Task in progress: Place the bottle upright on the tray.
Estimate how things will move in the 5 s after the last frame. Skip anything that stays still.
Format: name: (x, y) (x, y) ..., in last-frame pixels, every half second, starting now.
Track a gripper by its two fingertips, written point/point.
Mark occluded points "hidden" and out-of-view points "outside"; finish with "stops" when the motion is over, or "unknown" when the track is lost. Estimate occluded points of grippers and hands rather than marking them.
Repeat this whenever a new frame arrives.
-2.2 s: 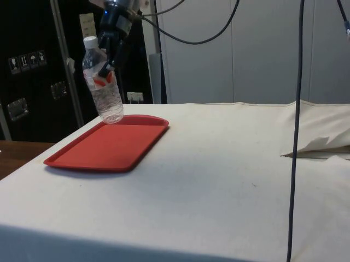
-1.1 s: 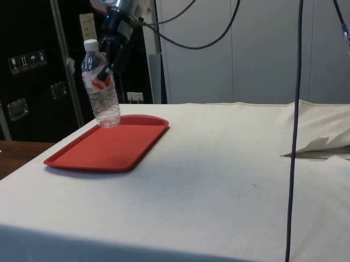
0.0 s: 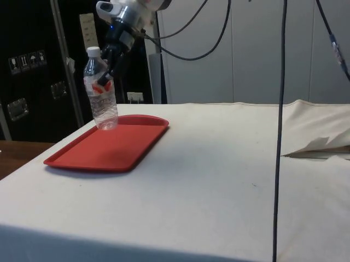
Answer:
clear plastic water bottle: (101, 90) (105, 91) (106, 96) (107, 100) (109, 102) (111, 105) (112, 107) stops
black two-finger gripper: (94, 78)/(101, 84) (99, 80)/(105, 85) (100, 84)/(106, 90) (100, 88)/(107, 94) (102, 90)/(109, 96) (104, 93)/(110, 98) (105, 95)/(112, 100) (105, 95)/(112, 101) (105, 96)/(112, 101) stops

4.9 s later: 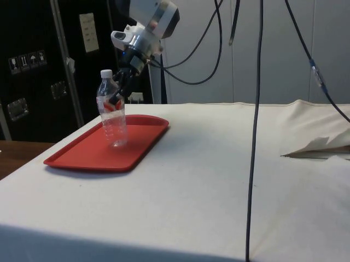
black two-finger gripper: (105, 97)/(112, 103) (102, 94)/(118, 103) (102, 94)/(119, 103) (103, 94)/(121, 102) (107, 93)/(126, 102) (111, 91)/(131, 99) (114, 84)/(133, 91) (112, 75)/(131, 78) (109, 67)/(129, 70) (107, 61)/(127, 64) (105, 62)/(126, 66)

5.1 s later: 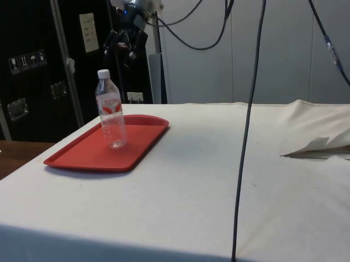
black two-finger gripper: (105, 62)/(126, 67) (104, 61)/(126, 65) (104, 60)/(127, 64) (105, 58)/(129, 61) (110, 51)/(135, 55) (115, 44)/(142, 49) (120, 38)/(149, 43) (121, 39)/(150, 43) (124, 39)/(154, 43) (128, 39)/(160, 42) (133, 39)/(166, 41)

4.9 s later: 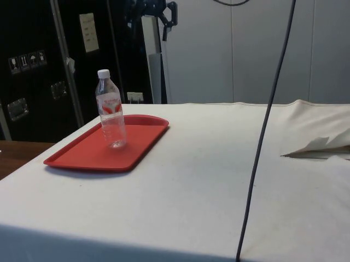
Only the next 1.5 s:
black two-finger gripper: (132, 39)/(165, 41) (136, 38)/(169, 39) (139, 36)/(173, 37) (138, 35)/(172, 37)

